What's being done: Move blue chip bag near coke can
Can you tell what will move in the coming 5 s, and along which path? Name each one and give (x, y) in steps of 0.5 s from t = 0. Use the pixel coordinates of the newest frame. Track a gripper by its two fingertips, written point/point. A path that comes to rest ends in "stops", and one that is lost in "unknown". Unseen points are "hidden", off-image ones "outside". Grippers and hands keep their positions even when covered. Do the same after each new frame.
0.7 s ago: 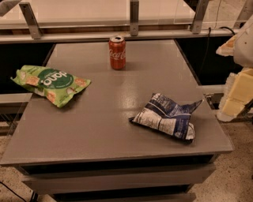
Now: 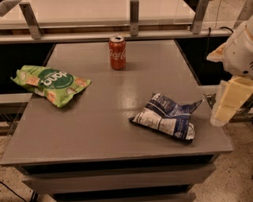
blue chip bag: (168, 118) (168, 118) (168, 118) (163, 117) (165, 109) (172, 97) (177, 86) (175, 76) (162, 70) (150, 66) (144, 66)
robot gripper: (216, 124)/(207, 58) (207, 128)/(194, 73) (198, 133)/(182, 88) (190, 123)/(182, 104) (190, 111)/(189, 101) (193, 99)/(195, 92) (193, 90)/(196, 84) (188, 82)/(191, 77) (172, 74)/(174, 70) (158, 69)/(160, 65) (152, 68)/(154, 65)

